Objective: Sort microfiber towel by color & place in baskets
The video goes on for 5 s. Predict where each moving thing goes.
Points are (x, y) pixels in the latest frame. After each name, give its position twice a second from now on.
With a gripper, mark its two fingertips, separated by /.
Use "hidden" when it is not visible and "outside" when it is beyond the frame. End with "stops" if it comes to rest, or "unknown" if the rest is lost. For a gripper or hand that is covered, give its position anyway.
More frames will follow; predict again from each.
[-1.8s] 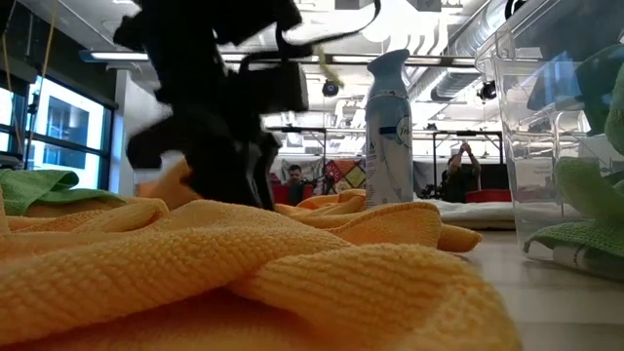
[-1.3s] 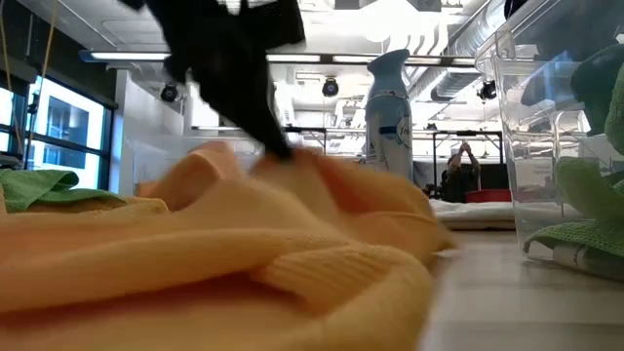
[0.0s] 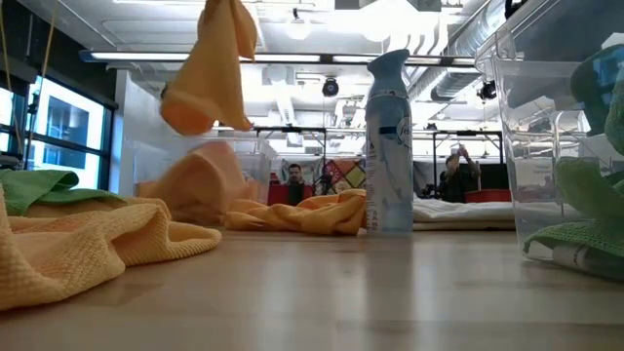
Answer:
yellow microfiber towel: (208, 70) (213, 114) (220, 146) (223, 168) (221, 177) (222, 174) stops
robot's left gripper: outside (210, 59)/(210, 59) (227, 116)/(227, 116) (223, 166)/(223, 166) (215, 191)/(221, 190) (217, 161)/(227, 156) (205, 114)/(215, 109) (215, 89)/(225, 82) (189, 77)/(199, 68) (144, 71)/(139, 60) (73, 132)/(47, 126)

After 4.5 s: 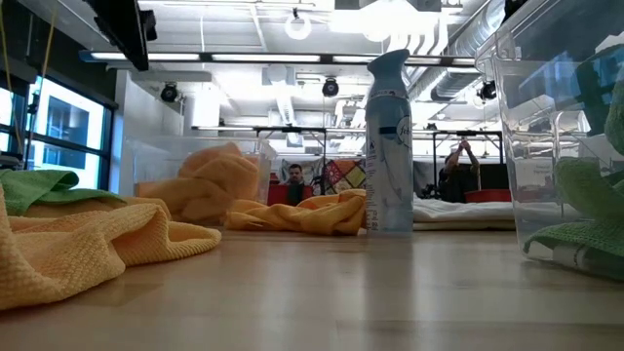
yellow microfiber towel: (80, 248) (80, 248) (74, 241) (68, 234) (159, 149) (213, 90) (214, 69) (214, 94) (219, 132) (216, 154) (216, 166)
robot's left gripper: (144, 71)/(139, 60) (73, 132)/(47, 126) (77, 216)/(49, 219) (65, 247)/(62, 248) (193, 59)/(193, 59) outside outside (216, 21)/(216, 21) (221, 95)/(221, 95) (227, 148)/(227, 148) (226, 179)/(226, 179)
robot's right gripper: (502, 107)/(502, 107) (502, 107)/(502, 107) (502, 107)/(502, 107) (505, 107)/(505, 107) (506, 107)/(506, 107) (505, 107)/(505, 107) (503, 107)/(503, 107) (495, 107)/(495, 107) (489, 105)/(489, 105) stops

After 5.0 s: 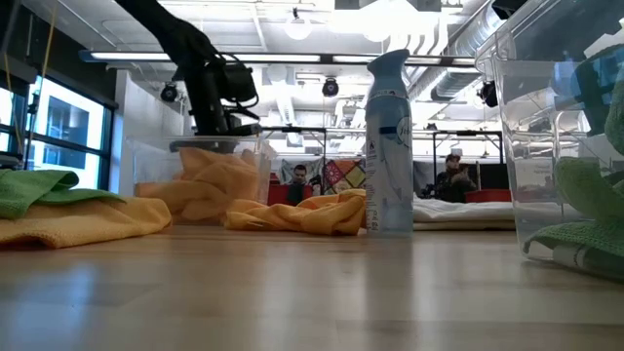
robot's left gripper: (226, 179)/(226, 179) (219, 179)/(228, 178) (222, 115)/(231, 111) (235, 69)/(243, 60) (232, 72)/(237, 62) (213, 87)/(213, 81) (124, 98)/(129, 96) (60, 154)/(67, 155) (46, 187)/(53, 187) (98, 141)/(98, 141) (57, 161)/(60, 160)
robot's right gripper: (487, 105)/(487, 105) (487, 105)/(487, 105) (488, 105)/(488, 105) (487, 102)/(487, 102) (466, 81)/(466, 81) (450, 63)/(450, 63) (454, 60)/(454, 60) (461, 57)/(461, 57) stops

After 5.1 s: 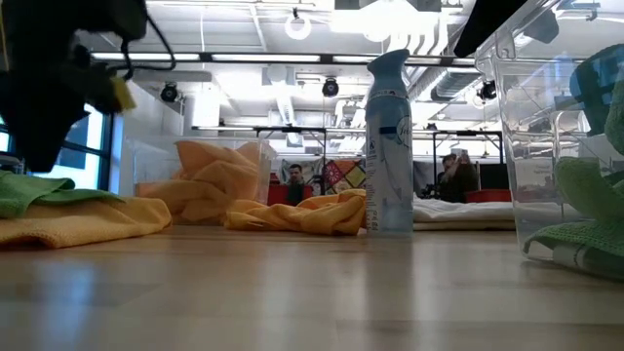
green microfiber towel: (42, 194) (48, 189) (73, 173) (161, 114) (213, 75) (216, 54) (223, 57) (259, 58) (315, 54) (456, 29) (575, 20)
yellow microfiber towel: (83, 222) (95, 223) (107, 222) (114, 214) (109, 218) stops
robot's left gripper: (36, 172)/(43, 172) (36, 194)/(41, 193) (100, 139)/(100, 139) (179, 23)/(179, 23) outside outside outside outside outside outside (164, 82)/(167, 78)
robot's right gripper: (457, 55)/(457, 55) (457, 55)/(457, 55) (457, 55)/(457, 55) (452, 50)/(452, 50) outside outside outside outside outside outside outside

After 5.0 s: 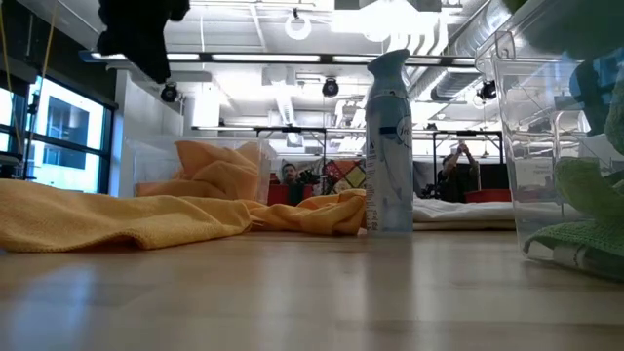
green microfiber towel: (575, 20) (614, 63) (614, 93) (612, 105) (609, 117) (608, 122) (607, 118) stops
robot's left gripper: (164, 82)/(167, 78) (166, 87)/(169, 82) (180, 78)/(183, 73) (182, 77)/(185, 71) (181, 76)/(184, 70) (181, 76)/(185, 70) (182, 77)/(186, 71) (187, 80)/(192, 74) (190, 115)/(197, 111) (178, 166)/(187, 165) (150, 227)/(159, 230)
robot's right gripper: outside outside outside outside outside outside outside (576, 22)/(579, 27) (535, 52)/(535, 52) (532, 75)/(532, 75) (528, 77)/(528, 77)

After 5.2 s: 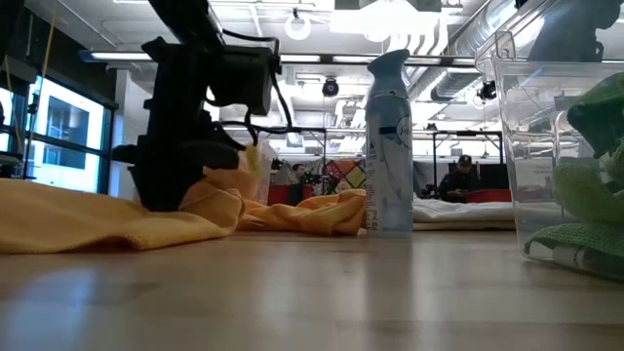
yellow microfiber towel: (111, 218) (191, 139) (214, 106) (200, 103) (193, 124) (189, 151) (185, 172) (185, 170) stops
robot's left gripper: (152, 236)/(155, 237) (205, 118)/(205, 118) (233, 36)/(233, 36) (202, 59)/(202, 59) (215, 118)/(215, 118) (211, 157)/(211, 157) (204, 187)/(205, 187) (201, 169)/(208, 169) (202, 112)/(210, 110) (257, 78)/(262, 73) (290, 126)/(288, 125)
robot's right gripper: (527, 76)/(527, 76) (518, 75)/(518, 75) (528, 94)/(528, 94) (493, 91)/(493, 91) (475, 93)/(475, 93) (473, 102)/(473, 102) stops

